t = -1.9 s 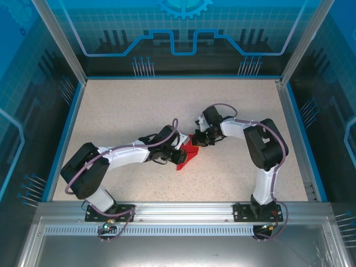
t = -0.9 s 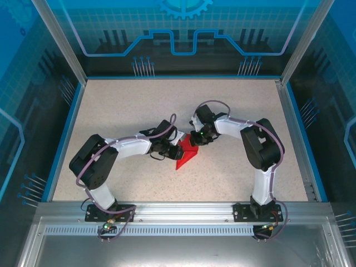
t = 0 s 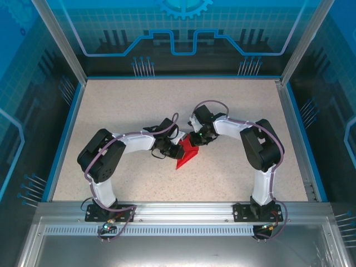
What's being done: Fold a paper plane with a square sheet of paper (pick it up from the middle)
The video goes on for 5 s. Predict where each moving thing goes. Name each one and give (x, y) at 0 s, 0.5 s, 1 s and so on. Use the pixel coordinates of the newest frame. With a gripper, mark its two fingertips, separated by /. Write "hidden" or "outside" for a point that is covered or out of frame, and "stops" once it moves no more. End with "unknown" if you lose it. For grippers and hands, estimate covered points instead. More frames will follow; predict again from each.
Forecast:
robot's right gripper: (193, 145)/(193, 145) (193, 145)/(194, 144) (194, 145)/(194, 145) (194, 145)/(195, 145) (194, 145)/(195, 145) (194, 145)/(195, 145) (194, 145)/(195, 145) (194, 143)/(196, 143) (194, 148)/(197, 147) (195, 150)/(197, 149) (196, 153)/(198, 153)

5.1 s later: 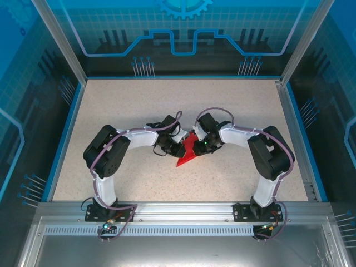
robot's left gripper: (182, 155)/(183, 156) (182, 155)/(184, 156) (181, 154)/(183, 155) (178, 149)/(183, 150) (181, 157)/(184, 157) (181, 160)/(184, 160) (181, 160)/(184, 161) (181, 160)/(183, 161) (183, 159)/(185, 160) stops

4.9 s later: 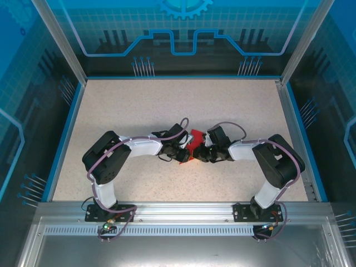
robot's left gripper: (184, 158)/(187, 159) (185, 157)/(187, 158) (185, 157)/(188, 158) (183, 157)/(187, 159) (187, 154)/(191, 155) (189, 161)/(192, 162) (185, 157)/(188, 158) (182, 157)/(185, 158) (180, 157)/(183, 158) (178, 158)/(181, 159) (166, 165)/(169, 167)
robot's right gripper: (193, 156)/(194, 157) (197, 154)/(198, 154) (204, 150)/(205, 151) stops

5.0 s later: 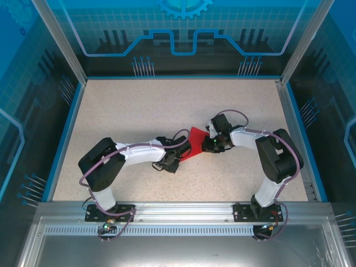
robot's left gripper: (166, 166)/(169, 167) (182, 154)/(186, 155) (183, 151)/(186, 152) (184, 152)/(186, 152) (183, 152)/(185, 152) (183, 152)/(185, 153) (184, 154)/(186, 154) (189, 160)/(191, 160) (191, 154)/(193, 154) (189, 155)/(191, 156) (189, 156)/(191, 156)

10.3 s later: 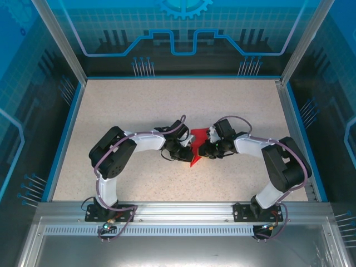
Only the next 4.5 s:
robot's right gripper: (198, 154)/(200, 155) (199, 154)/(200, 154) (198, 152)/(199, 152) (196, 151)/(197, 152) (195, 151)/(196, 151) (194, 151)/(195, 152) stops

